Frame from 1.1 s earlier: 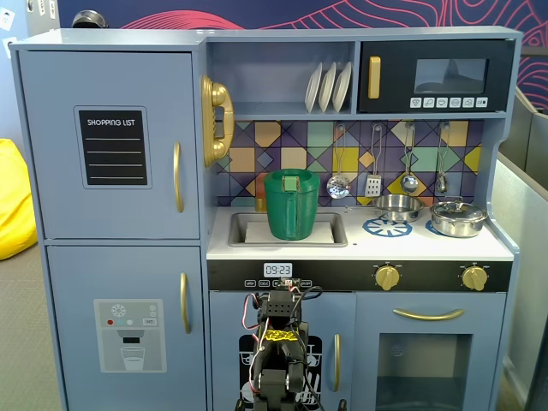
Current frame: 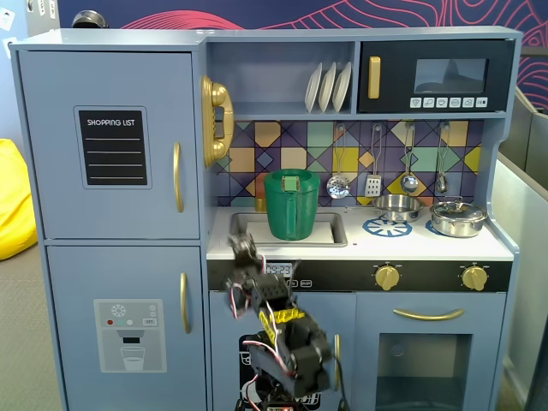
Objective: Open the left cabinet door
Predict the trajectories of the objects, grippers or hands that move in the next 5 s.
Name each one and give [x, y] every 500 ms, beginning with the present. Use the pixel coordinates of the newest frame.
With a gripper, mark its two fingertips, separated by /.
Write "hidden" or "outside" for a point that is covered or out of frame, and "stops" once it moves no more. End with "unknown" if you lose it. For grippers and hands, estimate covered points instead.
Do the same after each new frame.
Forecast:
blue cabinet door with shopping list: [112, 144] [112, 144] [112, 145] [109, 147] [106, 152] [101, 153] [89, 158] [80, 162] stops
gripper: [243, 304]/[242, 304] [192, 205]/[184, 208] [183, 180]/[170, 185] [150, 192]/[140, 199] [165, 200]/[156, 207] [227, 204]/[218, 207] [167, 212]/[162, 216] [173, 214]/[168, 217] [300, 297]/[299, 297] [290, 358]/[290, 358] [285, 366]/[284, 366]

